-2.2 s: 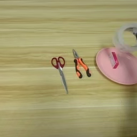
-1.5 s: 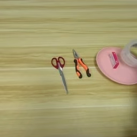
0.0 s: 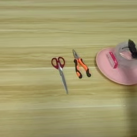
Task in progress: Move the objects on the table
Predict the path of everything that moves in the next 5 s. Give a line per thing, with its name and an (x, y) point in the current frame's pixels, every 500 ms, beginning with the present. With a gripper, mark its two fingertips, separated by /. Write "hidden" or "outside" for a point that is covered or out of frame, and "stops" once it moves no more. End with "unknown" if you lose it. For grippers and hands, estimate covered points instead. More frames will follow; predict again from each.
roll of clear tape: (128, 55) (128, 55) (128, 55) (127, 55) (128, 54) (128, 53) (127, 53) (130, 55) (115, 56) (109, 57) (106, 57)
pink plate: (121, 66) (121, 66) (121, 66) (121, 66) (122, 65) (122, 63) (122, 63) (123, 63) (110, 61) (105, 61) (102, 60)
red and white staple box: (112, 60) (112, 60) (112, 60) (112, 60) (113, 60) (113, 58) (113, 58) (114, 57) (97, 57) (90, 58) (88, 59)
orange and black pliers: (80, 64) (80, 64) (80, 64) (80, 64) (80, 64) (80, 64) (80, 64) (80, 64) (79, 64) (79, 65) (78, 65)
black robot gripper: (129, 39)/(136, 39) (120, 48)/(132, 47) (110, 56)/(127, 55) (101, 64)/(122, 64) (102, 62)/(124, 62) (102, 61)/(122, 62) (98, 61)/(113, 64) (95, 60)/(107, 63) (86, 63)/(89, 62) (84, 64)/(86, 63) (84, 65)/(87, 64)

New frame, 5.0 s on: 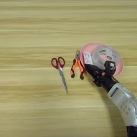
roll of clear tape: (106, 57) (106, 57) (107, 57) (107, 57) (107, 57) (107, 57) (107, 58) (107, 58) (111, 55) (122, 47) (133, 47)
black robot gripper: (84, 65)/(87, 64) (86, 59)/(96, 58) (91, 54)/(108, 50) (99, 53)/(119, 44) (97, 61)/(113, 49) (95, 66)/(108, 53) (94, 65)/(103, 54) (94, 63)/(101, 55) (97, 59)/(103, 53) (108, 50)/(115, 45) (126, 49)/(131, 45)

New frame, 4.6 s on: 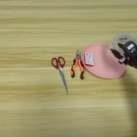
roll of clear tape: (125, 46) (135, 48) (136, 62) (136, 64) stops
black robot gripper: (110, 49)/(118, 44) (130, 49)/(134, 45) (131, 60)/(136, 55) (129, 60)/(136, 55) (118, 56)/(129, 50) (105, 52)/(120, 46) (91, 47)/(110, 41) (87, 52)/(105, 46) (83, 57)/(100, 52) (83, 57)/(98, 53) (84, 58)/(96, 54)

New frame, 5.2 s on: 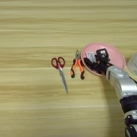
red and white staple box: (91, 58) (91, 58) (91, 56) (89, 54) (77, 53) (63, 56) (45, 68) (40, 74) (41, 74) (41, 74) (42, 74)
black robot gripper: (84, 58)/(95, 55) (86, 58)/(95, 55) (87, 56)/(96, 54) (84, 54)/(93, 52) (72, 54)/(81, 51) (59, 58)/(67, 53) (41, 71)/(49, 64) (36, 77)/(44, 69) (43, 70)/(54, 63) (50, 62)/(65, 57) (56, 56)/(74, 52)

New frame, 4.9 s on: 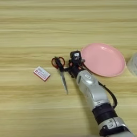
pink plate: (103, 60) (107, 59) (113, 57) (113, 56) (113, 56) (113, 56) (113, 56) (114, 55) (115, 54) stops
orange and black pliers: (78, 65) (76, 65) (76, 65) (76, 65) (75, 65) (75, 64) (75, 64) (76, 64) (79, 63) (81, 64) (85, 64)
black robot gripper: (55, 57)/(73, 52) (62, 52)/(80, 49) (72, 49)/(89, 48) (74, 48)/(92, 47) (71, 54)/(89, 52) (69, 60)/(87, 57) (71, 63)/(90, 59) (76, 61)/(95, 57) (79, 60)/(98, 56) (82, 59)/(102, 56) (85, 59)/(105, 56)

